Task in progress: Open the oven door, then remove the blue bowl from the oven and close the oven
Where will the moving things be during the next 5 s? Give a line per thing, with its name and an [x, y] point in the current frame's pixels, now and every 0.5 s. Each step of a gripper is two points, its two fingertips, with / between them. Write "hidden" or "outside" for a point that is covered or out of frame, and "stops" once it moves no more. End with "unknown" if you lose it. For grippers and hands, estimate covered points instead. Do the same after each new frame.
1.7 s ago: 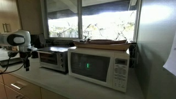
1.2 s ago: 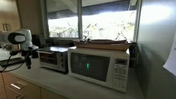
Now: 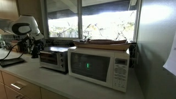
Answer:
toaster oven door: [49, 59] [49, 59] [49, 59] [49, 59] [48, 59] [47, 60] [45, 62] [44, 64] [42, 65] [42, 68] [42, 70]
gripper: [40, 55]/[43, 50] [43, 56]/[45, 50] [43, 57]/[46, 51] [43, 57]/[46, 52] [42, 58]/[45, 53] [38, 62]/[41, 57] [35, 66]/[39, 61] [29, 70]/[34, 65] [29, 70]/[34, 65] [28, 71]/[34, 66] [36, 65]/[41, 60]

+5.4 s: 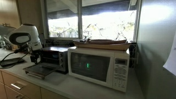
gripper: [37, 64]/[42, 58] [40, 62]/[46, 56] [41, 61]/[48, 55] [42, 60]/[49, 55] [43, 57]/[51, 53] [43, 58]/[51, 55] [45, 57]/[53, 55] [46, 56]/[54, 54] [47, 56]/[54, 54] [48, 55]/[55, 54] [48, 56]/[56, 54]

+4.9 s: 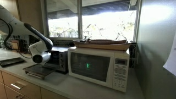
blue bowl: [55, 56] [55, 56] [55, 56] [55, 56] [55, 56] [55, 56] [55, 56] [55, 56] [53, 56] [49, 56] [46, 56]
gripper: [48, 56]/[56, 54] [48, 57]/[56, 55] [48, 57]/[55, 55] [46, 58]/[53, 56] [46, 59]/[52, 57] [47, 59]/[52, 58] [50, 59]/[51, 58] [51, 55]/[51, 55] [49, 56]/[50, 56] [44, 58]/[44, 58] [40, 58]/[41, 58]

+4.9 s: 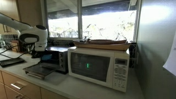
blue bowl: [46, 57] [44, 53] [44, 50] [44, 44] [51, 44] [54, 46] [55, 47] [55, 47] [55, 47] [55, 47] hidden
gripper: [41, 59]/[41, 59] [38, 55]/[39, 55] [38, 53]/[38, 53] [39, 46]/[39, 46] [46, 47]/[46, 46] [51, 48]/[51, 48] [52, 47]/[53, 46] [47, 45]/[49, 41] [43, 46]/[45, 41] [41, 49]/[41, 44] [42, 61]/[39, 55]

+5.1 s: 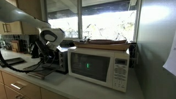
toaster oven door: [42, 70] [42, 70] [42, 70] [42, 70] [42, 68] [42, 65] [44, 62] [47, 59] [48, 59] stops
gripper: [43, 64]/[39, 57] [45, 64]/[41, 58] [50, 71]/[47, 64] [48, 76]/[45, 68] [46, 75]/[45, 66] [46, 68]/[47, 59] [47, 59]/[49, 50] [48, 52]/[50, 44] [50, 51]/[50, 42] [48, 46]/[46, 37] [46, 43]/[42, 37]

